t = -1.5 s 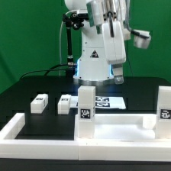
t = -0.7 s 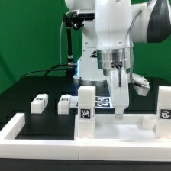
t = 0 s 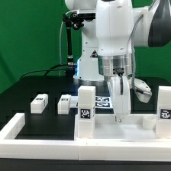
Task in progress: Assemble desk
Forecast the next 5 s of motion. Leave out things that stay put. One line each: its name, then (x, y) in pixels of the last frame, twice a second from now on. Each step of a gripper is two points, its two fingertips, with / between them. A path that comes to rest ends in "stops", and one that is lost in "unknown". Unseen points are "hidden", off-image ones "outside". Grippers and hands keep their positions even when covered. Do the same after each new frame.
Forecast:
white desk top: (124, 129) (124, 129) (124, 129) (121, 127) (116, 124) (117, 123) (128, 123) (117, 121) (112, 120) (105, 121) (103, 124)
gripper: (118, 115)/(120, 124) (119, 119)/(119, 120) (119, 119)/(119, 120) (115, 117)/(115, 118) (95, 114)/(96, 115) (91, 115)/(93, 116) (94, 119)/(97, 119) (86, 120)/(88, 120) (94, 121)/(96, 121) (92, 122)/(93, 121) (108, 129)/(107, 128)

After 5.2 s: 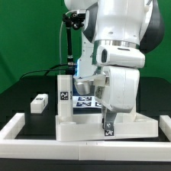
white desk top: (105, 126) (115, 127) (122, 128) (123, 129) stops
gripper: (107, 129)/(106, 128) (114, 131)/(114, 130) (123, 135)/(123, 134) (123, 139)/(123, 138) (123, 142)/(121, 135) (123, 143)/(120, 134) (114, 121)/(114, 112) (87, 90)/(97, 86) (75, 82)/(96, 81) (31, 65)/(61, 66) (32, 66)/(65, 68)

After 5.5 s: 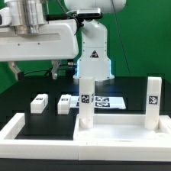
white desk leg: (64, 104) (64, 104) (64, 104) (64, 104) (64, 104) (64, 104) (64, 104) (65, 104) (67, 104) (68, 104) (65, 95)
white desk leg: (40, 103) (40, 103) (40, 103) (40, 103) (40, 103) (40, 103) (40, 103) (43, 103) (45, 102) stops
gripper: (23, 79)/(50, 79) (25, 80)/(51, 80) (31, 82)/(51, 79) (37, 87)/(55, 85) (41, 92)/(59, 91) (48, 98)/(67, 97) (52, 102)/(71, 101) (55, 104)/(74, 104) (58, 105)/(72, 104) (60, 104)/(69, 104) (57, 98)/(65, 97)

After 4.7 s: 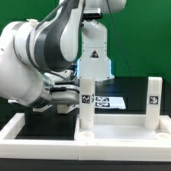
white desk leg: (68, 104) (63, 89) (64, 58) (82, 60) (100, 63) (115, 67) (141, 75) (155, 82) (155, 87) (163, 96) (166, 102)
gripper: (60, 104)/(69, 104) (53, 88)/(61, 87) (52, 56)/(61, 54) (74, 38)/(85, 36) (93, 52)/(105, 52) (106, 52)/(120, 51) (148, 60)/(163, 59) (144, 64)/(159, 63) (149, 70)/(163, 70) (156, 77)/(169, 78) (160, 85)/outside

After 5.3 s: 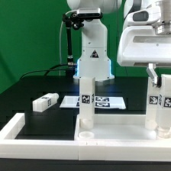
white desk leg: (168, 104) (169, 107) (169, 108) stops
gripper: (162, 86)/outside (163, 89)/outside (163, 91)/outside (161, 91)/outside (154, 91)/outside (154, 84)/outside (146, 73)/outside (153, 65)/outside (168, 67)/outside (162, 71)/outside (150, 87)/outside

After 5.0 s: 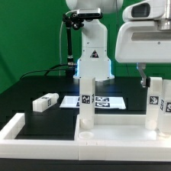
white desk leg: (169, 109) (168, 109) (167, 109) (167, 110) (166, 110) (165, 110) (165, 110) (165, 110) (166, 110) (167, 110) (168, 111)
gripper: (150, 87)/outside (154, 92)/outside (160, 92)/outside (160, 92)/outside (159, 92)/(166, 95) (153, 91)/outside (151, 93)/outside (153, 93)/outside (153, 94)/outside (161, 94)/outside (159, 95)/(169, 98)

